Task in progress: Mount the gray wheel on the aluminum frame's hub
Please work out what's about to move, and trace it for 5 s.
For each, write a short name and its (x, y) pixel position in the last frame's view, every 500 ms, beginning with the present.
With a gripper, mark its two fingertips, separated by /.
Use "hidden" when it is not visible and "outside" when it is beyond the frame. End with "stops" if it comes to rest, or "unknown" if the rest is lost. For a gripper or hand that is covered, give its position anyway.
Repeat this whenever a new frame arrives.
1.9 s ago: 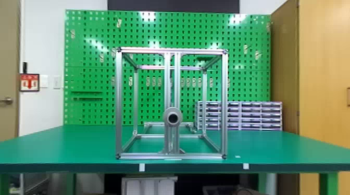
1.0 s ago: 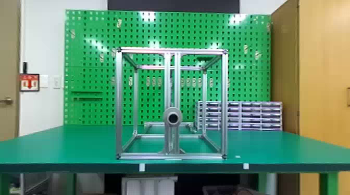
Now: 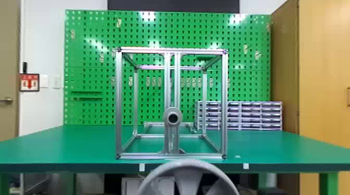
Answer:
gray five-spoke wheel: (189, 191) (187, 187) (175, 183) (167, 182) (167, 181) (167, 180) (166, 179) (167, 171) (167, 163) (169, 152) (171, 141)
robot's left gripper: outside (90, 194)/outside outside (111, 187)/(141, 189) (107, 186)/(135, 186) (114, 187)/(131, 187) (119, 183)/(130, 183) (122, 177)/(132, 176) (123, 160)/(133, 159) (130, 145)/(139, 145) (137, 137)/(145, 137)
robot's right gripper: outside (231, 192)/(235, 192) (220, 187)/(224, 187) (215, 187)/(219, 187) (214, 186)/(218, 186) (214, 184)/(218, 184) (213, 183)/(217, 183) (208, 178)/(212, 178) (210, 166)/(214, 166) (212, 156)/(216, 156) (212, 147)/(215, 147)

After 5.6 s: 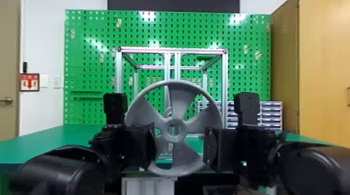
gray five-spoke wheel: (174, 128) (174, 126) (176, 122) (176, 120) (178, 119) (179, 117) (180, 115) (182, 116) (183, 115) (182, 117) (178, 118)
robot's left gripper: (140, 124)/(148, 124) (141, 122)/(149, 122) (142, 118)/(151, 118) (141, 114)/(149, 114) (139, 113)/(147, 114) (142, 115)/(149, 115) (143, 110)/(150, 110) (136, 112)/(143, 112) (139, 111)/(146, 112) (135, 114)/(142, 114) (132, 114)/(139, 115)
robot's right gripper: (211, 139)/(214, 140) (211, 136)/(214, 136) (211, 133)/(214, 133) (212, 132)/(216, 132) (214, 133)/(218, 133) (215, 132)/(218, 132) (216, 130)/(220, 130) (220, 130)/(223, 130) (221, 128)/(224, 129) (220, 130)/(224, 130) (218, 131)/(222, 131)

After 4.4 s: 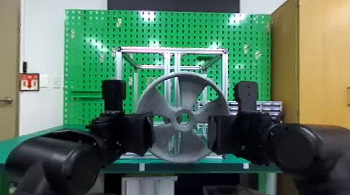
gray five-spoke wheel: (182, 117) (179, 119) (172, 117) (165, 115) (164, 115) (166, 117) (169, 119) (172, 117) stops
robot's left gripper: (137, 113)/(144, 114) (132, 115)/(139, 115) (120, 112)/(128, 112) (112, 111)/(120, 111) (112, 113)/(119, 112) (115, 118)/(123, 118) (118, 117)/(125, 117) (123, 116)/(130, 116) (125, 112)/(132, 112) (121, 116)/(128, 116) (121, 112)/(129, 112)
robot's right gripper: (220, 130)/(224, 131) (219, 131)/(223, 131) (213, 131)/(216, 131) (205, 130)/(209, 130) (207, 129)/(211, 129) (211, 129)/(214, 129) (213, 128)/(217, 128) (215, 127)/(219, 126) (217, 125)/(221, 125) (217, 129)/(221, 129) (219, 126)/(222, 126)

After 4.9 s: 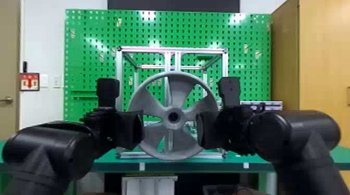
robot's left gripper: (121, 111)/(129, 111) (118, 117)/(125, 117) (117, 120)/(124, 120) (118, 121)/(125, 121) (120, 120)/(128, 120) (117, 120)/(132, 121) (106, 122)/(134, 123) (113, 120)/(141, 122) (117, 115)/(145, 117) stops
robot's right gripper: (218, 127)/(222, 126) (215, 132)/(218, 132) (210, 134)/(214, 134) (208, 135)/(211, 135) (208, 137)/(212, 137) (202, 138)/(219, 137) (204, 139)/(233, 138) (207, 140)/(237, 140) (208, 136)/(239, 137) (203, 134)/(235, 136) (199, 132)/(231, 135)

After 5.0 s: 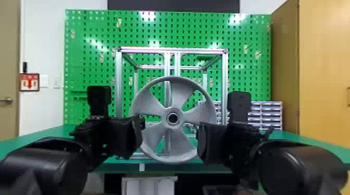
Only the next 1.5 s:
robot's left gripper: (115, 117)/(145, 118) (106, 127)/(137, 129) (97, 151)/(130, 154) (90, 172)/(125, 177)
robot's right gripper: (199, 132)/(231, 135) (198, 141)/(232, 145) (204, 166)/(240, 171) (216, 194)/outside

